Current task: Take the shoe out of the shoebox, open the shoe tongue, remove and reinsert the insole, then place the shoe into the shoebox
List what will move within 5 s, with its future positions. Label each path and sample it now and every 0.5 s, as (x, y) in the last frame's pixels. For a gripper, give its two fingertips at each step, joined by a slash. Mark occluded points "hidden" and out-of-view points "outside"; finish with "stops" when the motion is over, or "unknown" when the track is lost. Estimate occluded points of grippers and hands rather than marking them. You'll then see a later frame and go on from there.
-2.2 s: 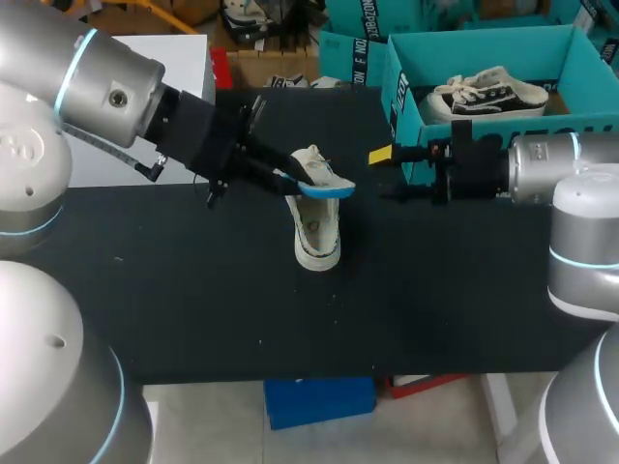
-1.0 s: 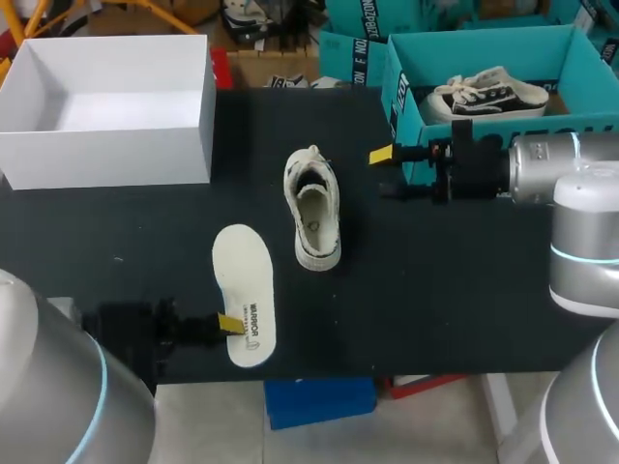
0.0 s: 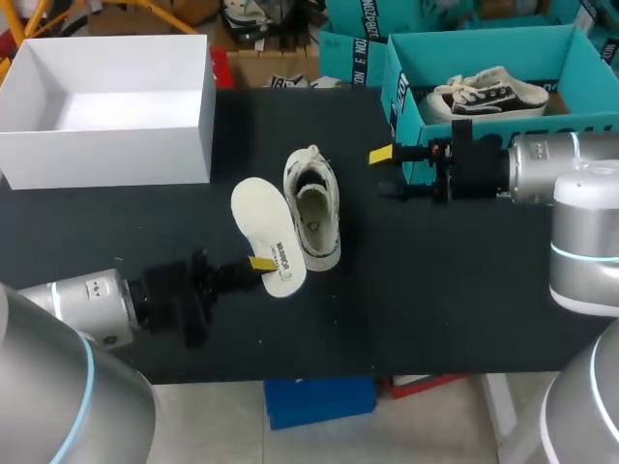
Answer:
white insole with blue underside: (268, 235) (276, 229) (284, 222) (293, 216) (303, 208) (312, 201) (312, 201) (312, 201) (312, 201) (311, 199) (308, 233)
robot's left gripper: (277, 264)/(277, 265) (281, 263)/(281, 264) (284, 268)/(283, 269) (294, 242)/(293, 243) (312, 232)/(312, 233) (313, 232)/(312, 233) (313, 232)/(312, 233) (313, 232)/(312, 233) (313, 232)/(312, 233) (312, 231)/(311, 232) (315, 222)/(302, 239)
robot's right gripper: (369, 160)/(376, 187) (369, 160)/(376, 187) (369, 160)/(376, 187) (369, 160)/(376, 187) (369, 160)/(376, 187) (363, 163)/(370, 188) (339, 172)/(341, 195) (321, 174)/(324, 197) (314, 181)/(316, 194) (312, 187)/(312, 188) (309, 181)/(311, 195)

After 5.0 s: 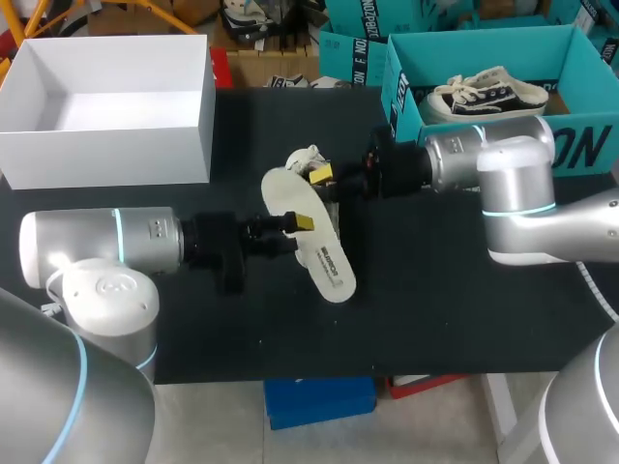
white insole with blue underside: (308, 233) (304, 259) stops
robot's left gripper: (315, 222)/(302, 239) (318, 220)/(300, 240) (319, 223)/(299, 243) (315, 222)/(297, 247) (302, 219)/(281, 250) (282, 225)/(263, 259) (259, 236)/(240, 272) (251, 240)/(234, 276) stops
robot's right gripper: (309, 181)/(311, 195) (309, 173)/(312, 197) (312, 176)/(317, 198) (312, 172)/(319, 194) (314, 171)/(323, 192) (312, 168)/(327, 186) (298, 174)/(321, 185) (296, 177)/(321, 186) (277, 192)/(308, 194) (275, 209)/(309, 204) (270, 220)/(305, 214)

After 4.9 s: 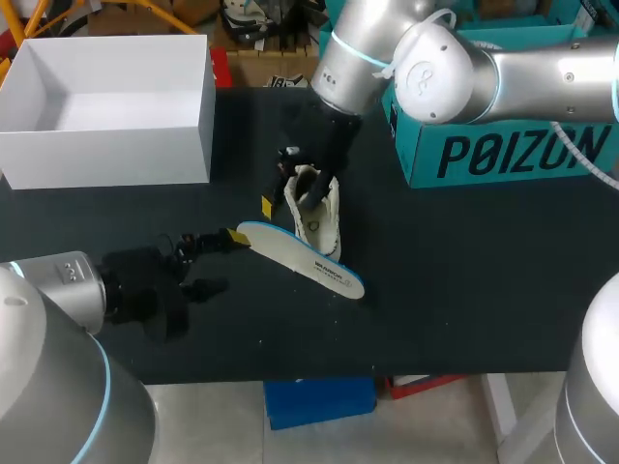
white insole with blue underside: (301, 259) (301, 259) (301, 259) (300, 260) (299, 261) (298, 262) (299, 263) (288, 246) (291, 216) (299, 205) (307, 204)
robot's right gripper: (269, 218)/(304, 212) (272, 230)/(306, 222) (267, 237)/(301, 226) (266, 246)/(287, 239) (267, 251)/(286, 245) (269, 250)/(286, 245) (275, 256)/(282, 254) (273, 240)/(275, 240) (276, 198)/(277, 198) (285, 184)/(286, 185) (301, 184)/(302, 185)

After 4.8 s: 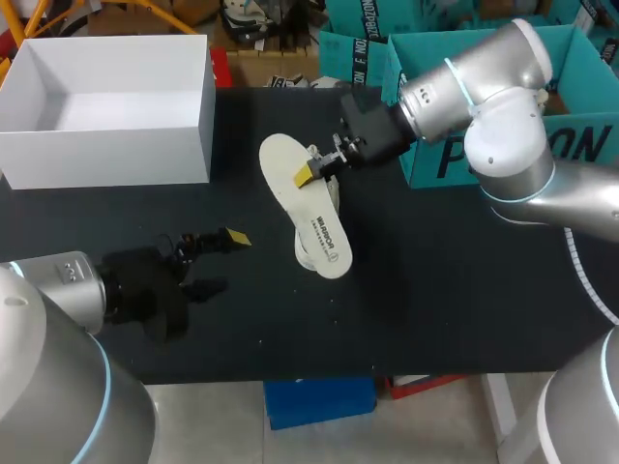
white insole with blue underside: (306, 205) (309, 202) (311, 194) (313, 185) (314, 180) stops
robot's left gripper: (250, 240)/(232, 276) (250, 240)/(232, 276) (250, 240)/(232, 276) (250, 240)/(232, 276) (250, 240)/(232, 276) (240, 232)/(220, 254) (214, 239)/(194, 240) (204, 224)/(188, 223) (205, 224)/(189, 223) (220, 189)/(198, 196) (218, 145)/(189, 160)
robot's right gripper: (295, 185)/(296, 185) (303, 181)/(304, 182) (304, 177)/(305, 177) (310, 162)/(310, 163) stops

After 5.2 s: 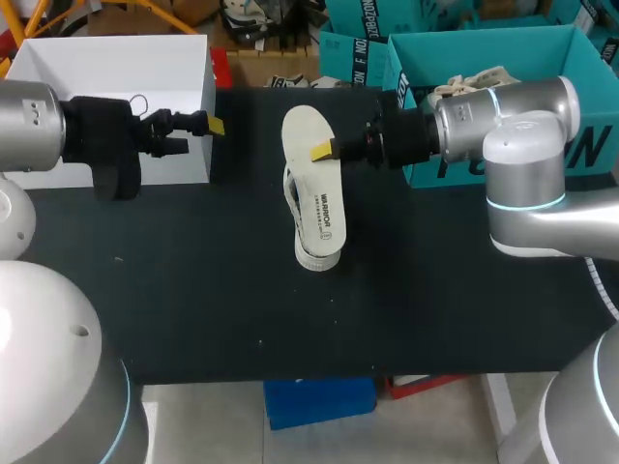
robot's left gripper: (223, 125)/(191, 142) (246, 105)/(206, 125) (252, 103)/(204, 119) (257, 73)/(205, 94) (294, 76)/(240, 90) (309, 76)/(256, 87) (318, 73)/(266, 84) (322, 94)/(268, 105) (329, 137)/(274, 149) (334, 176)/(277, 187) (336, 207)/(279, 216)

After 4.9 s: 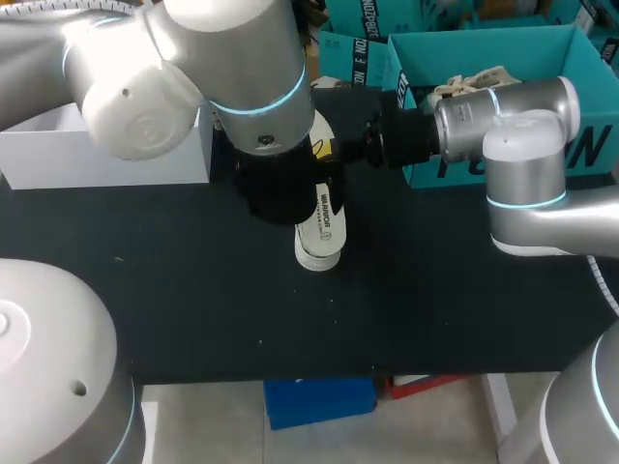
robot's left gripper: (337, 206)/(279, 215) (325, 161)/(269, 172) (317, 121)/(263, 133) (324, 78)/(272, 91) (333, 56)/(285, 77) (283, 75)/(240, 107) (247, 111)/(222, 155) (238, 106)/(231, 151) (243, 144)/(228, 185) (244, 158)/(230, 199) (247, 177)/(236, 212)

